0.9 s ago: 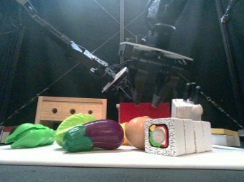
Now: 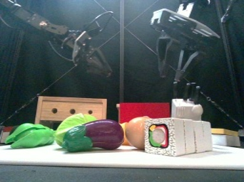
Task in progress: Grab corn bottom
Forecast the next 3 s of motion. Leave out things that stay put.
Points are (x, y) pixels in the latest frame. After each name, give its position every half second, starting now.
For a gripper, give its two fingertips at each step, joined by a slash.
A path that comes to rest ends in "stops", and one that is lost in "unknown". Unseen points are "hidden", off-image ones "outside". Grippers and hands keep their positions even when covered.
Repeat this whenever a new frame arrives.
robot's left gripper: (109, 71)/(112, 65) (96, 73)/(86, 65) (106, 102)/(104, 95) (113, 116)/(113, 113) (116, 124)/(116, 124) (118, 125)/(119, 125) (118, 128)/(119, 128)
robot's right gripper: (159, 69)/(179, 76) (171, 75)/(190, 80) (177, 83)/(196, 88) (177, 83)/(196, 89) (177, 86)/(197, 92) (177, 87)/(196, 93) (178, 89)/(197, 95)

